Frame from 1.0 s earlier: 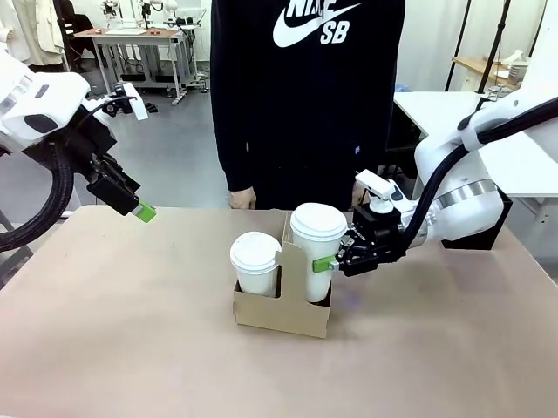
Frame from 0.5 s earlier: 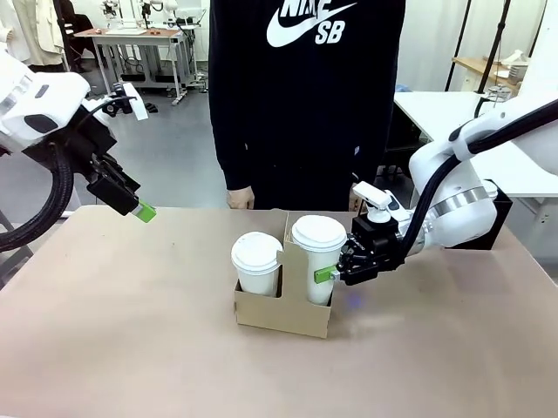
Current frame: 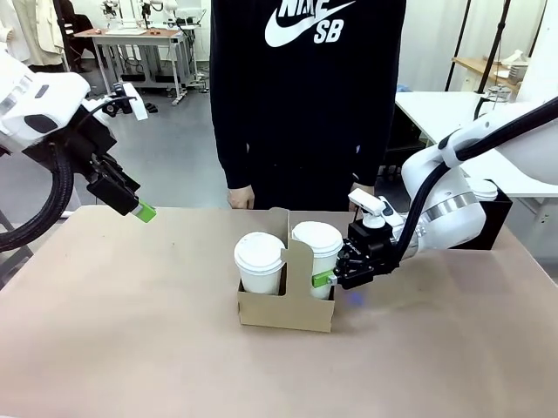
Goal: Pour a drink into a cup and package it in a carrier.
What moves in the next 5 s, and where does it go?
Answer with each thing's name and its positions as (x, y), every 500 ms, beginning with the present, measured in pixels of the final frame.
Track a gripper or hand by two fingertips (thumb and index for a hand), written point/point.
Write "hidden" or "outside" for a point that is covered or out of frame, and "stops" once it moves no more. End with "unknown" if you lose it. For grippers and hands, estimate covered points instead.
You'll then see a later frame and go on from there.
white lidded paper cup: (316, 269) (316, 274) (316, 278) (316, 278) (316, 278) (316, 278) (316, 278) (316, 278) (316, 274) (311, 258) (319, 187)
white lidded paper cup: (262, 275) (263, 274) (263, 273) (263, 273) (263, 273) (263, 273) (263, 273) (263, 273) (262, 271) (258, 256) (300, 199)
brown cardboard cup carrier: (287, 280) (287, 280) (288, 280) (288, 280) (288, 280) (288, 280) (288, 280) (288, 280) (287, 277) (285, 262) (314, 199)
hand on the left: (251, 210)/(244, 216) (253, 210)/(246, 216) (254, 210)/(247, 216) (255, 210)/(248, 216) (256, 210)/(249, 216) (259, 208)/(253, 215) (262, 207)/(256, 214) (278, 205)/(266, 213) (305, 204)/(282, 212) (291, 207)/(281, 215) (321, 151)/(314, 157)
hand on the right: (351, 209)/(357, 214) (352, 209)/(358, 214) (353, 209)/(360, 213) (354, 209)/(360, 212) (355, 208)/(361, 212) (355, 208)/(361, 212) (356, 209)/(362, 212) (356, 209)/(362, 212) (357, 207)/(361, 210) (357, 199)/(355, 203) outside
robot's right gripper: (294, 260)/(312, 281) (297, 264)/(319, 291) (310, 254)/(331, 282) (349, 243)/(366, 268) (443, 241)/(447, 255) (492, 245)/(481, 253) stops

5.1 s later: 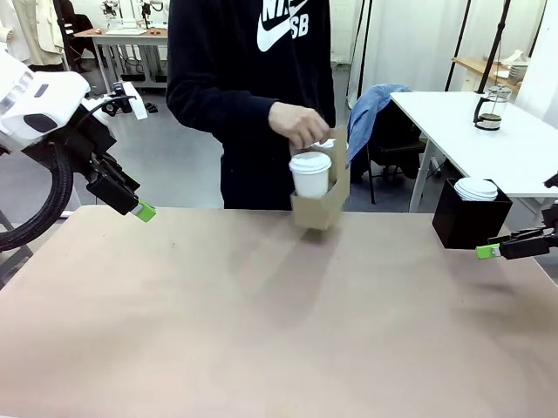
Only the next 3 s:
white lidded paper cup: (321, 171) (352, 151) (391, 126) (445, 113) (488, 114) (495, 116) (495, 116)
white lidded paper cup: (311, 185) (355, 159) (414, 132) (475, 112) (516, 112) (520, 116) (520, 116)
brown cardboard cup carrier: (321, 184) (352, 159) (402, 130) (459, 112) (503, 113) stops
hand on the left: (329, 137)/(322, 143) (366, 118)/(359, 124) (415, 93)/(409, 101) (478, 74)/(473, 81) (527, 77)/(521, 83) (533, 82)/(527, 86) (470, 125)/(461, 136)

